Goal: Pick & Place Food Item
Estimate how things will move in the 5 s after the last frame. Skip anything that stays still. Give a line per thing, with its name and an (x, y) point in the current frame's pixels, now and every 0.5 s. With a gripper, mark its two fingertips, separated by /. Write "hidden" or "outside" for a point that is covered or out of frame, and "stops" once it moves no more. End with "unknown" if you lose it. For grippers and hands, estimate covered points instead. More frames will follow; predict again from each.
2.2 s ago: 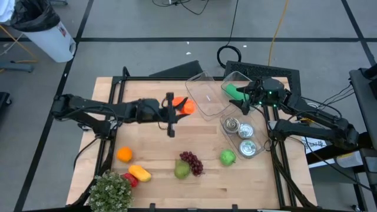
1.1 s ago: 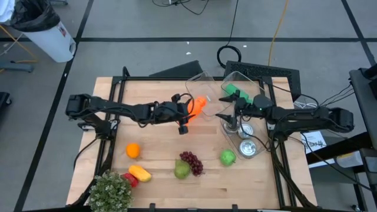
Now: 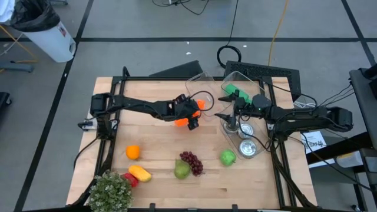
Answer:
orange bottle: (189, 114) (189, 112) (189, 112) (189, 113) (190, 114) (194, 115) (199, 123) (196, 138) (193, 144) (198, 139) (198, 137)
robot's left gripper: (194, 105)/(198, 115) (191, 107)/(194, 115) (194, 111)/(194, 111) (187, 111)/(190, 116) (186, 111)/(192, 122) (187, 114)/(190, 121) (190, 115)/(191, 116) (192, 119)/(194, 128) (188, 130)/(188, 142) (188, 136)/(185, 148) (188, 133)/(187, 143)
robot's right gripper: (215, 113)/(217, 99) (215, 113)/(217, 99) (215, 113)/(217, 99) (215, 113)/(217, 99) (215, 113)/(217, 100) (215, 113)/(217, 100) (215, 116)/(217, 103) (213, 130)/(214, 116) (206, 152)/(204, 137) stops

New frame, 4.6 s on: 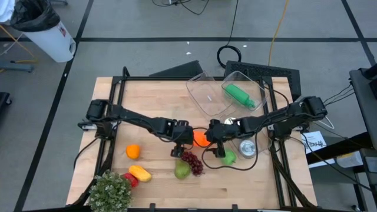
orange bottle: (199, 138) (198, 136) (197, 135) (197, 133) (197, 132) (199, 129) (208, 112) (230, 88) (245, 85) stops
robot's left gripper: (189, 135)/(186, 147) (189, 133)/(188, 142) (189, 133)/(188, 142) (189, 133)/(188, 142) (190, 128)/(190, 138) (184, 125)/(182, 136) (172, 119)/(171, 130) (167, 117)/(168, 127) (168, 119)/(167, 128) (168, 119)/(167, 128) (167, 129)/(164, 137)
robot's right gripper: (206, 149)/(204, 135) (206, 149)/(204, 135) (206, 141)/(205, 127) (206, 139)/(205, 129) (205, 136)/(205, 129) (210, 136)/(210, 128) (219, 121)/(221, 113) (240, 97)/(244, 91) (251, 98)/(256, 93) (248, 100)/(258, 91) (245, 92)/(255, 84)

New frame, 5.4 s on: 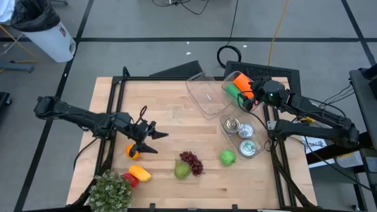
orange fruit: (133, 151) (133, 151) (133, 151) (133, 151) (133, 151) hidden hidden hidden hidden (138, 141) (134, 139)
red bell pepper: (129, 180) (129, 180) (129, 180) (129, 180) (130, 180) (139, 179) (140, 179) (140, 178) (140, 178) (140, 179) hidden
yellow mango: (140, 173) (140, 173) (140, 173) (140, 173) (141, 171) (158, 165) (167, 164) stops
robot's left gripper: (164, 144)/(158, 153) (164, 143)/(159, 155) (163, 152)/(158, 162) (138, 159)/(132, 168) (129, 169)/(122, 177) (153, 140)/(153, 150) (138, 145)/(139, 155) (121, 141)/(124, 150) (145, 137)/(147, 147) (140, 168)/(137, 179) (141, 173)/(137, 183)
robot's right gripper: (238, 93)/(247, 83) (232, 97)/(240, 86) (229, 97)/(236, 86) stops

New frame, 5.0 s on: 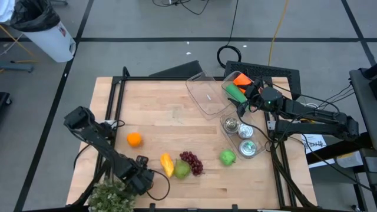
orange fruit: (134, 139) (135, 140) hidden (136, 140) (142, 136) (148, 131) (148, 125) (140, 119) (140, 117) (157, 122) (185, 133)
red bell pepper: hidden hidden (138, 155) (139, 155) (139, 157) (139, 158) (140, 157) (148, 144) (161, 137) (163, 139) (165, 141)
robot's left gripper: (141, 173)/(137, 183) (160, 135)/(161, 144) (148, 135)/(152, 145) (142, 140)/(145, 149) (119, 136)/(127, 142) (144, 129)/(150, 135) (125, 148)/(132, 156) (133, 148)/(139, 155) (128, 115)/(137, 120) (126, 110)/(133, 114) (172, 124)/(176, 129)
robot's right gripper: (229, 97)/(236, 86) (228, 96)/(236, 84) (222, 107)/(226, 94) (205, 123)/(206, 109) stops

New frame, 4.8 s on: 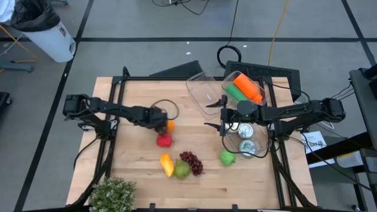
orange fruit: (167, 125) (212, 145) (228, 157) (233, 161) stops
green apple: (227, 157) (227, 157) (237, 173) (234, 190) (235, 198) hidden hidden hidden (238, 180) (225, 129) (216, 98)
robot's left gripper: (152, 121)/(158, 125) (173, 117)/(177, 122) (171, 109)/(177, 115) (171, 107)/(179, 115) (171, 105)/(179, 114) (171, 106)/(179, 113) (171, 109)/(180, 113) (172, 109)/(180, 112) (176, 107)/(184, 110) (180, 104)/(188, 106) (180, 103)/(188, 106)
robot's right gripper: (204, 122)/(205, 107) (208, 133)/(208, 119) (223, 152)/(220, 139) (229, 169)/(224, 155) (229, 185)/(223, 170) (239, 206)/(234, 190) (248, 202)/(244, 187) (251, 195)/(248, 184) (240, 193)/(236, 180) (226, 129)/(230, 117) (214, 96)/(220, 87)

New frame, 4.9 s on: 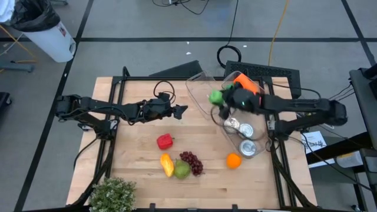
orange fruit: (233, 160) (233, 160) (233, 160) (233, 160) (233, 160) (231, 159) (221, 156) (208, 130) (206, 104) (208, 94) (209, 93)
green apple: (216, 98) (217, 100) (218, 103) stops
robot's left gripper: (180, 103)/(188, 106) (180, 103)/(188, 106) (180, 103)/(188, 106) (181, 103)/(188, 106) (180, 103)/(188, 106) (181, 104)/(188, 106) (176, 117)/(179, 129) (162, 125)/(161, 139) (154, 125)/(153, 139) stops
robot's right gripper: (214, 101)/(219, 92) (212, 100)/(217, 90) (213, 122)/(212, 107) (235, 170)/(228, 155) (236, 168)/(229, 155) (235, 165)/(229, 154) (224, 164)/(220, 151) (207, 138)/(206, 126) (204, 102)/(208, 92) (204, 100)/(209, 89) (205, 97)/(209, 85)

